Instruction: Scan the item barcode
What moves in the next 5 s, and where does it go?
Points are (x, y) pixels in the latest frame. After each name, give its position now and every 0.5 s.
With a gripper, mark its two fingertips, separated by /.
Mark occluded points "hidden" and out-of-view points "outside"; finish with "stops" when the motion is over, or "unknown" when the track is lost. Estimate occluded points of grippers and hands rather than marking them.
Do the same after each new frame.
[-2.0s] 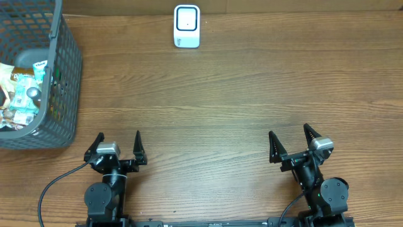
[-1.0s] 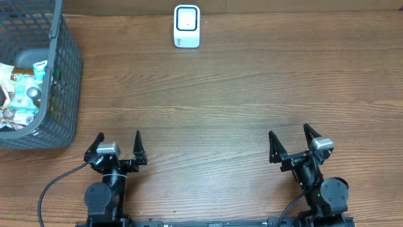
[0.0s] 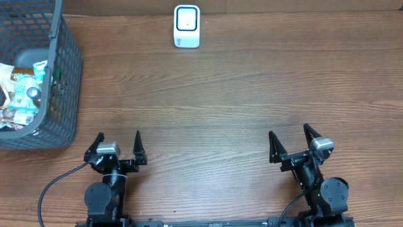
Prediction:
yellow bottle with silver cap: (38, 97) (38, 97) hidden hidden hidden (38, 97) (38, 97) (38, 97) (38, 97) (18, 71) (42, 34)
robot's left gripper: (103, 134)/(136, 131) (98, 126)/(134, 126) (44, 117)/(101, 119) (58, 44)/(108, 44) (44, 35)/(88, 30) outside/(12, 56) (3, 93)/(39, 79) (29, 104)/(54, 94) (37, 101)/(51, 95) (15, 81)/(28, 75) outside/(2, 17)

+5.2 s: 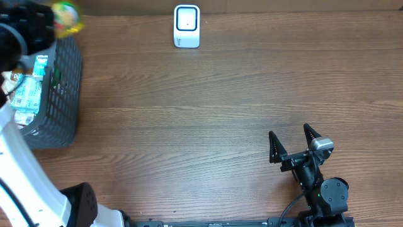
yellow bottle with silver cap: (64, 18) (145, 43) (191, 76) (210, 80) (229, 85) (248, 90) (247, 92) (246, 94) stops
robot's left gripper: (37, 22)/(51, 16) (125, 41)/(139, 37) (181, 68)/(193, 64) (198, 69)/(209, 66) (232, 72)/(244, 71) (241, 84)/(252, 83) (238, 86)/(255, 85) (238, 85)/(255, 86) (241, 87)/(255, 87) (236, 62)/(269, 63) (144, 10)/(183, 8)

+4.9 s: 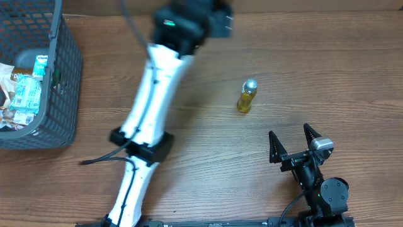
Kleenex tissue pack: (42, 66) hidden (42, 66) (42, 66) (42, 66) hidden hidden (25, 39) (8, 11) hidden hidden
small jar with green lid: (53, 78) hidden (53, 78) (53, 78) (53, 78) (53, 78) (53, 78) hidden hidden hidden (194, 95)
robot's left gripper: (173, 16)/(211, 16) (25, 16)/(70, 3) outside/(2, 33) (6, 71)/(38, 60) (30, 75)/(58, 68) (43, 74)/(70, 69) (47, 78)/(64, 74) outside/(21, 36) (56, 44)/(82, 40) (150, 82)/(171, 83) (184, 82)/(203, 83)

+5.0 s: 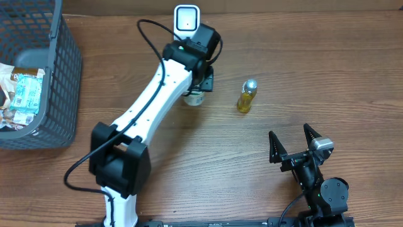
small jar with green lid: (194, 95) (208, 98) (213, 112) stops
robot's left gripper: (184, 82)/(203, 83) (198, 87)/(217, 87) (204, 101)/(221, 102) (197, 100)/(226, 101) (139, 56)/(175, 49) (69, 83)/(103, 65) (69, 86)/(103, 68) (55, 79)/(90, 60) outside/(28, 67) outside/(30, 84) outside/(32, 83)

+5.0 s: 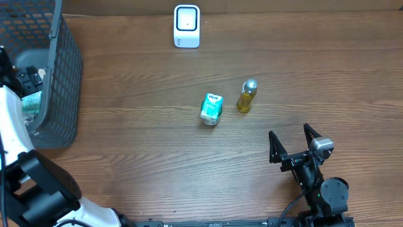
flat teal packet: (26, 93) (28, 94) (29, 95) (22, 91) (8, 66) (43, 55) (86, 64) (134, 86) (173, 103) stops
brown and cream snack pouch: (15, 96) (16, 96) (18, 96) (17, 93) (9, 74) (42, 60) (84, 64) (131, 81) (168, 95) stops
robot's left gripper: outside/(32, 83) (5, 97)/(38, 88) (16, 105)/(47, 97) (26, 102)/(30, 100) (5, 74)/(10, 72) (10, 40)/(15, 38) (123, 70)/(127, 70) (159, 97)/(168, 96) (154, 103)/(178, 100) (152, 84)/(169, 82) (148, 85)/(151, 84)

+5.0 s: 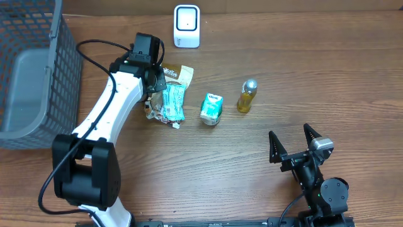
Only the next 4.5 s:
flat teal packet: (173, 103) (180, 105) (189, 107) (192, 108) stops
brown and cream snack pouch: (168, 95) (168, 95) (167, 97) (163, 103) (161, 107) stops
robot's left gripper: (148, 85)/(151, 84) (154, 94)/(162, 93) (156, 98)/(162, 97) (155, 110)/(157, 110) (146, 95)/(161, 97) (124, 71)/(155, 66) stops
robot's right gripper: (273, 132)/(303, 125) (273, 132)/(303, 125) (273, 132)/(303, 125) (273, 132)/(303, 125) (273, 132)/(303, 125) (273, 132)/(303, 125) (273, 132)/(303, 125) (288, 128)/(321, 123) (293, 85)/(333, 85) (270, 71)/(304, 74)

